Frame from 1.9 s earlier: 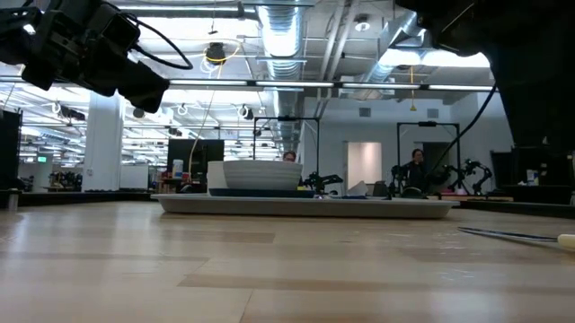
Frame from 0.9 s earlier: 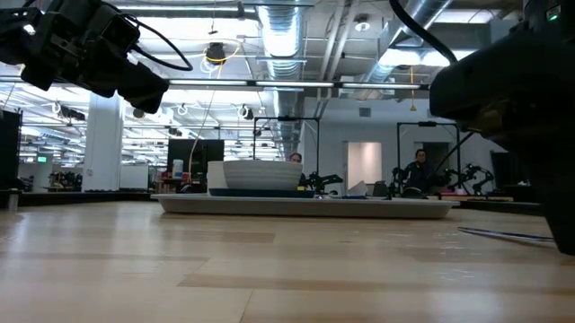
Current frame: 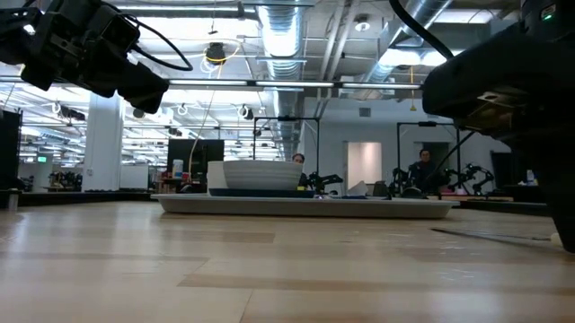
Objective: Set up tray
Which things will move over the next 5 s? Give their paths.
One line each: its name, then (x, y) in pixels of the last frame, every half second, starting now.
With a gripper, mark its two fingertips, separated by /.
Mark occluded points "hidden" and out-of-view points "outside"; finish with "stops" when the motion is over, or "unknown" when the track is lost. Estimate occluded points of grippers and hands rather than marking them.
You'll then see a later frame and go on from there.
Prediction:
knife with cream handle: (555, 240) (508, 219) (472, 187) (402, 159) (376, 117) (364, 149) (360, 181) (369, 191) (372, 191) stops
robot's left gripper: (166, 85)/(154, 79) (166, 85)/(154, 79) (165, 84)/(153, 78) (162, 81)/(149, 74) (158, 80)/(145, 72) stops
robot's right gripper: (573, 271)/outside (510, 229)/(517, 230) (446, 186)/(450, 188) (382, 165)/(384, 165) (362, 115)/(364, 116) (360, 150)/(362, 150) (353, 190)/(355, 190) (365, 193)/(367, 193) stops

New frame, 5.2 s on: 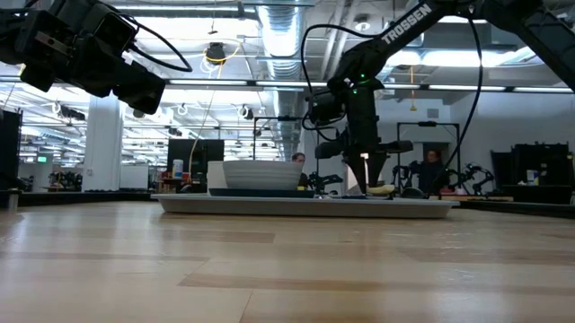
robot's left gripper: (157, 83)/(144, 76) (157, 83)/(144, 76) (157, 83)/(144, 76) (157, 83)/(144, 76) (148, 54)/(133, 44) (136, 36)/(123, 26) (140, 40)/(128, 31) (141, 42)/(130, 33) (140, 45)/(128, 36) (141, 59)/(129, 50) (121, 53)/(104, 43)
robot's right gripper: (364, 193)/(369, 192) (364, 193)/(369, 193) (361, 193)/(370, 193) (365, 193)/(377, 192) (403, 167)/(412, 161) (404, 157)/(406, 153) (371, 154)/(370, 153) (349, 83)/(351, 90) (403, 71)/(396, 86) (420, 94)/(413, 107) (413, 98)/(408, 110)

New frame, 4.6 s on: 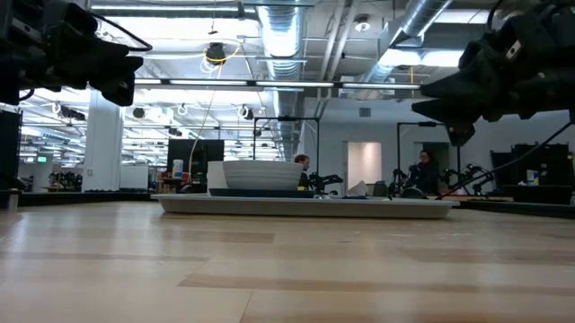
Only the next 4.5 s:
robot's left gripper: (141, 61)/(129, 52) (125, 54)/(109, 45) (120, 52)/(103, 42) (117, 51)/(99, 40) (118, 54)/(101, 43) (124, 71)/(107, 61) stops
robot's right gripper: (420, 94)/(412, 108) (414, 92)/(407, 103) (415, 50)/(410, 62) (455, 10)/(444, 26) (464, 47)/(453, 61) (466, 70)/(454, 81) stops

